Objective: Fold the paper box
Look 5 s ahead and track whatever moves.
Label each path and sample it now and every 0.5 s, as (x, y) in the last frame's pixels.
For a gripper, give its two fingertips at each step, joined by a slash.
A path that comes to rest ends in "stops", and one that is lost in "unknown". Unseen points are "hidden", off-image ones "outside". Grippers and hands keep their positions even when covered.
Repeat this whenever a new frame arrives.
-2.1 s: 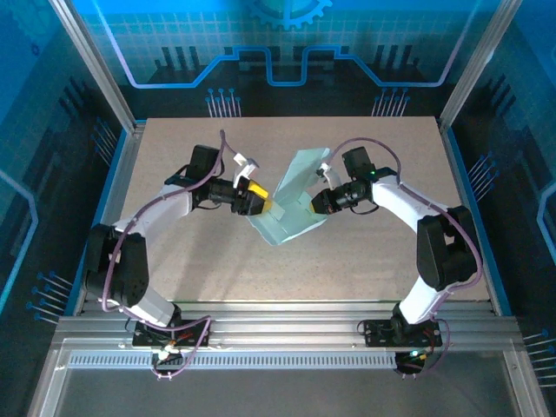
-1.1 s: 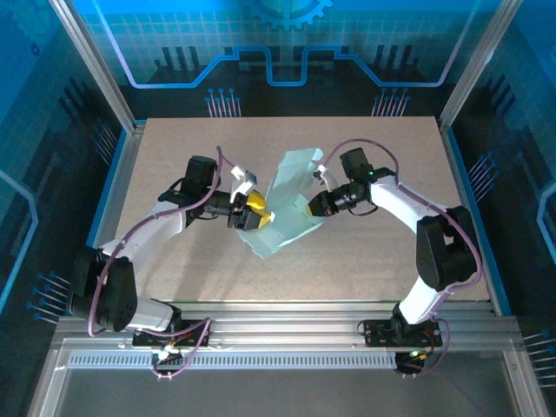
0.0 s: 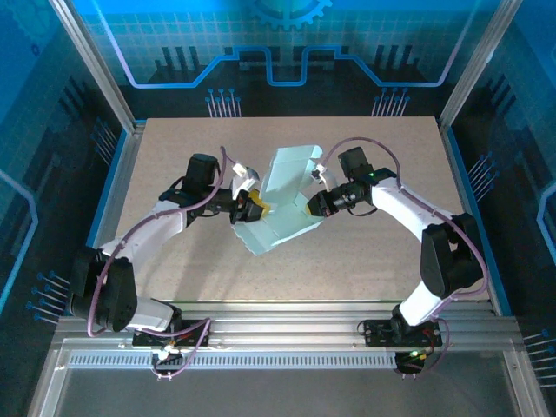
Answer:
mint green paper box: (281, 203) (281, 201) (294, 193) (338, 169) (339, 171) (337, 171) (333, 171) (324, 173) (317, 176) (314, 179) (314, 179)
robot's left gripper: (267, 202)/(269, 209) (266, 203)/(267, 206) (261, 193)/(269, 209) (263, 204)/(275, 223) (293, 216)/(308, 244) (301, 200)/(318, 228) (297, 198)/(314, 224) (301, 194)/(314, 214) (300, 205)/(306, 221) (301, 216)/(303, 219) (302, 217)/(302, 219)
robot's right gripper: (307, 210)/(308, 210) (307, 211)/(308, 210) (315, 202)/(316, 201) (354, 195)/(355, 196) (358, 195)/(359, 195) (356, 194)/(357, 194) (351, 194)/(353, 194) (345, 192)/(347, 193) (340, 192)/(342, 193) (337, 195)/(338, 195) (337, 195)/(338, 195)

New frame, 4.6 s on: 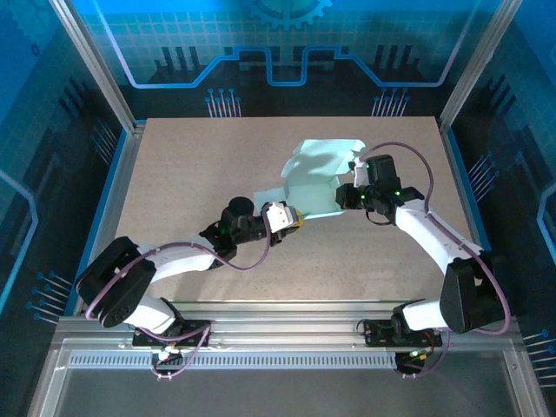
mint green paper box: (314, 180) (314, 179) (321, 172) (338, 160) (334, 160) (330, 161) (331, 165) (332, 169) (324, 172) (312, 175) (299, 178)
robot's left gripper: (301, 216)/(303, 219) (301, 215)/(303, 220) (294, 203)/(303, 224) (231, 185)/(257, 194) (226, 192)/(243, 182) (268, 180)/(277, 172) (273, 184)/(284, 179) (283, 191)/(291, 189) (288, 192)/(294, 190) (286, 193)/(291, 191) (284, 196)/(288, 195)
robot's right gripper: (337, 195)/(338, 195) (337, 195)/(338, 195) (341, 192)/(343, 192) (357, 182)/(358, 183) (348, 181)/(349, 181) (340, 182)/(341, 182) (342, 188)/(343, 188) (350, 188)/(351, 188) (344, 190)/(345, 190) (340, 188)/(342, 187) (335, 187)/(337, 187)

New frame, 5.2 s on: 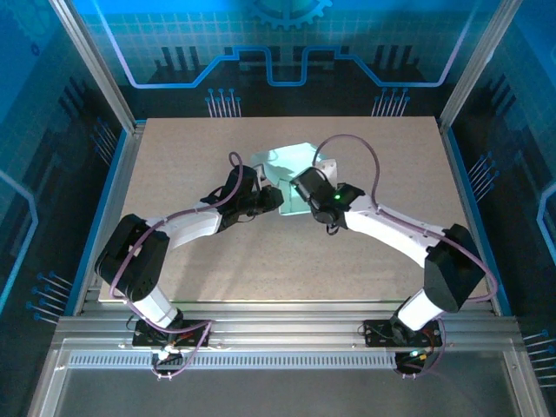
mint green paper box: (295, 180) (283, 180) (266, 186) (271, 192) (279, 189) (280, 189) (280, 189) (277, 189) (270, 189) (261, 189) (251, 188)
robot's left gripper: (280, 199)/(283, 198) (271, 200)/(272, 200) (256, 205)/(256, 205) (250, 206)/(258, 204) (244, 200)/(261, 197) (226, 203)/(245, 196) (248, 205)/(254, 202) (250, 212)/(256, 210) (249, 214)/(251, 213) (246, 213)/(247, 212) (240, 212)/(241, 212)
robot's right gripper: (329, 191)/(330, 190) (317, 198)/(319, 198) (298, 200)/(299, 200) (299, 212)/(300, 212) (299, 212)/(301, 212) (306, 214)/(307, 214) (298, 211)/(300, 212) (300, 210)/(302, 210) (298, 208)/(299, 208) (292, 209)/(294, 209) (282, 205)/(284, 206)

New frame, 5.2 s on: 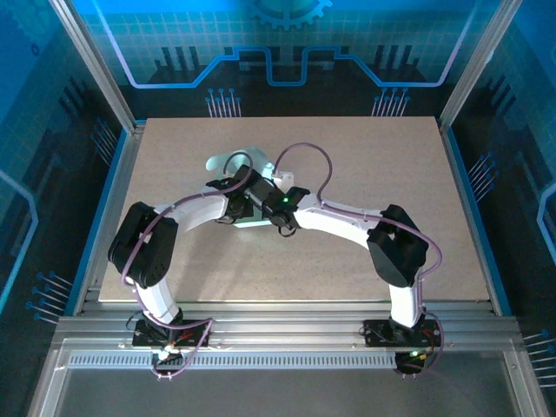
mint green paper box: (248, 187) (246, 189) (254, 196) (252, 197) (253, 197) (254, 196) (256, 197) (258, 197) (262, 198) (267, 198) (271, 198)
robot's left gripper: (235, 210)/(236, 210) (234, 213)/(235, 212) (235, 217)/(236, 217) (227, 217)/(227, 217) (228, 216)/(229, 216) (229, 216)/(230, 216) (228, 216)/(235, 216) (226, 209)/(242, 207) (206, 220)/(223, 212) stops
robot's right gripper: (279, 204)/(280, 204) (278, 205)/(280, 205) (280, 214)/(285, 215) (277, 215)/(299, 218) (273, 212)/(287, 213) (277, 213)/(282, 213) (281, 213)/(282, 213) (282, 213)/(283, 213) (288, 211)/(289, 211) (292, 211)/(293, 211) (291, 217)/(303, 212)

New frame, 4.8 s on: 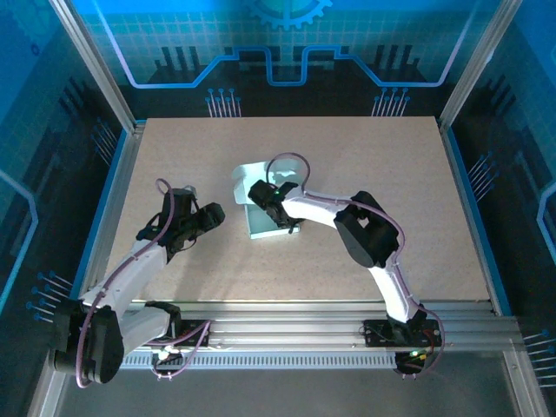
robot's left gripper: (203, 220)/(219, 212) (206, 220)/(222, 212) (207, 220)/(223, 212) (206, 221)/(223, 212) (205, 214)/(230, 207) (214, 170)/(240, 173) (229, 168)/(252, 177) (232, 171)/(254, 180) stops
robot's right gripper: (294, 216)/(300, 213) (291, 216)/(303, 212) (298, 219)/(299, 219) (307, 215)/(308, 214) (294, 205)/(311, 199) (307, 178)/(325, 170) (300, 171)/(315, 162) (297, 169)/(303, 164) (300, 173)/(302, 172) stops

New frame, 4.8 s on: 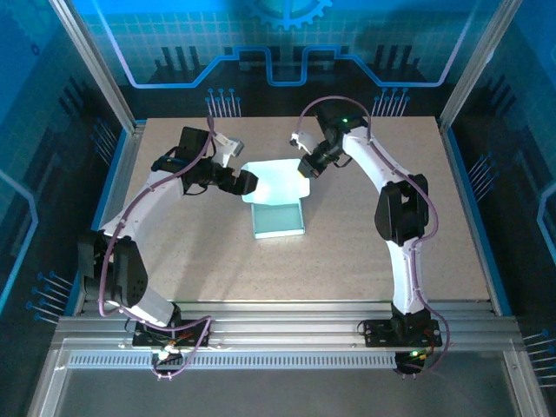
mint green paper box: (276, 197) (277, 199) (280, 199) (280, 198) (282, 195) (285, 190) (289, 189) (294, 189) (295, 195) (296, 201) (296, 208)
robot's left gripper: (233, 173)/(255, 183) (240, 174)/(255, 181) (243, 184)/(250, 186) (249, 186)/(250, 186) (253, 182)/(253, 183) (257, 172)/(257, 172) (266, 170)/(266, 170) (270, 171)/(270, 171) (271, 181)/(271, 181) (270, 190)/(270, 190) (269, 200)/(270, 200)
robot's right gripper: (300, 174)/(300, 174) (300, 174)/(300, 174) (301, 173)/(301, 173) (301, 172)/(301, 172) (304, 172)/(305, 172) (308, 172)/(308, 172) (315, 173)/(315, 173) (319, 170)/(319, 170) (319, 179)/(319, 179) (318, 187)/(318, 187) (317, 195)/(317, 195)

